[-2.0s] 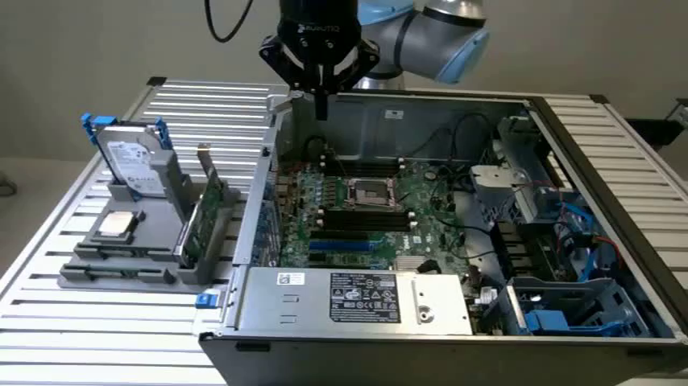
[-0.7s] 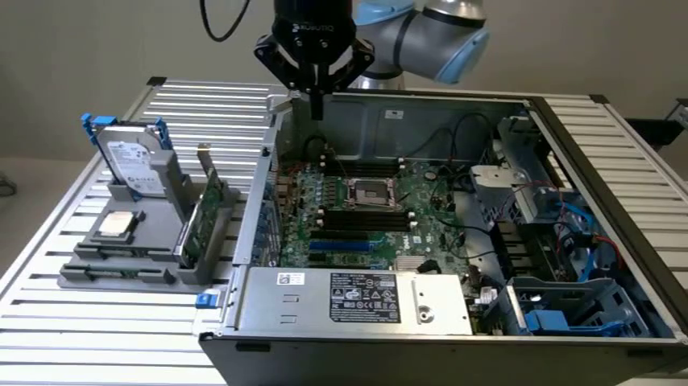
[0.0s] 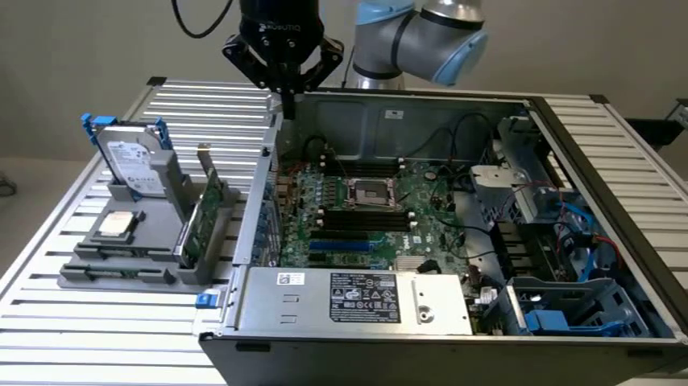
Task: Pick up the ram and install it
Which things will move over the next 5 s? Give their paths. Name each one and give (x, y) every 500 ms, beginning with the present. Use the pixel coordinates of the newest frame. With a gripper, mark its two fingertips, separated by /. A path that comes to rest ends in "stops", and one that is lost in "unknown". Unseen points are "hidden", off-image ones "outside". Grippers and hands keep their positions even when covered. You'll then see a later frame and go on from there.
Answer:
gripper: (293, 114)/(292, 114) (272, 114)/(272, 114) (251, 114)/(250, 114) (232, 113)/(231, 113) (213, 113)/(212, 113) (194, 113)/(194, 113) (175, 115)/(175, 115) (157, 117)/(157, 117) (139, 121)/(139, 121) (121, 126)/(120, 126) (106, 135)/(105, 135)

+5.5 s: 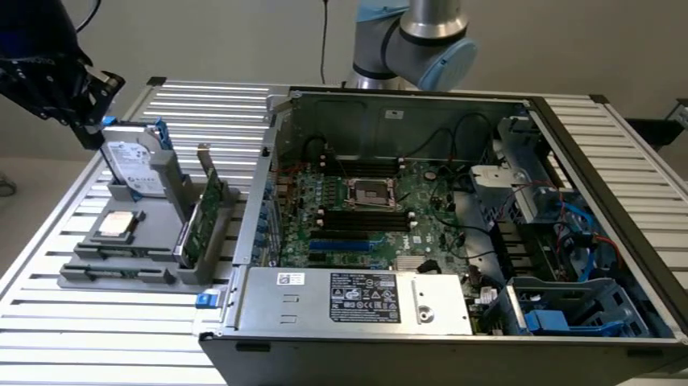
gripper: (97, 143)/(96, 143) (92, 146)/(92, 146) (87, 150)/(87, 150) (82, 157)/(81, 157) stops

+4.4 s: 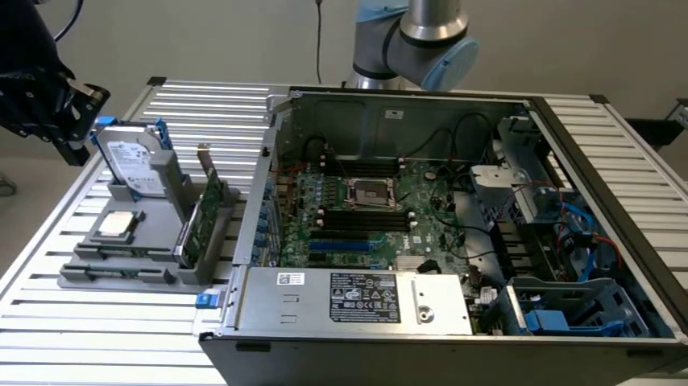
gripper: (81, 159)/(80, 159) (81, 160)/(81, 160) (83, 161)/(82, 161) (86, 163)/(86, 163) (91, 165)/(90, 165) (95, 167)/(95, 167) (100, 168)/(99, 168) (100, 168)/(99, 169) (97, 170)/(97, 170) (93, 173)/(92, 173) (88, 178)/(87, 178)

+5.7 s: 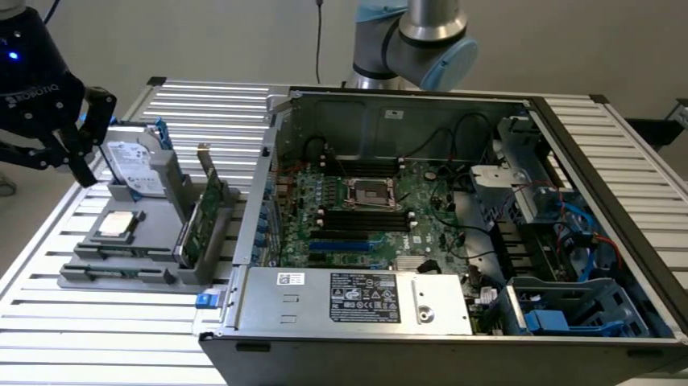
gripper: (88, 181)/(87, 181) (91, 184)/(90, 184) (94, 187)/(93, 187) (96, 189)/(96, 190) (99, 192)/(99, 192) (101, 195)/(101, 195) (103, 196)/(103, 197) (103, 197)/(102, 198) (100, 198)/(100, 198) (97, 198)/(96, 199) (98, 202)/(92, 210)

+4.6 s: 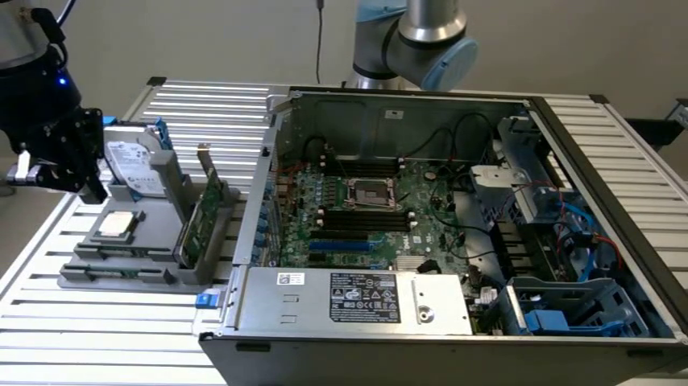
gripper: (96, 199)/(96, 199) (98, 203)/(92, 213) (99, 211)/(91, 225) (99, 219)/(92, 232) (101, 226)/(93, 240) (104, 231)/(96, 244) (107, 235)/(100, 249) (110, 239)/(103, 253) (113, 243)/(106, 257) (116, 247)/(109, 261) (118, 251)/(112, 264)

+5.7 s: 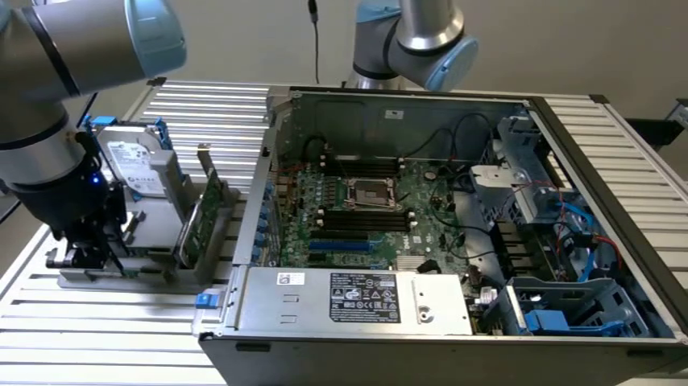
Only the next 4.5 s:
gripper: (120, 256)/(114, 269) (121, 260)/(115, 273) (121, 263)/(115, 276) (121, 265)/(115, 278) (121, 266)/(115, 279) stops

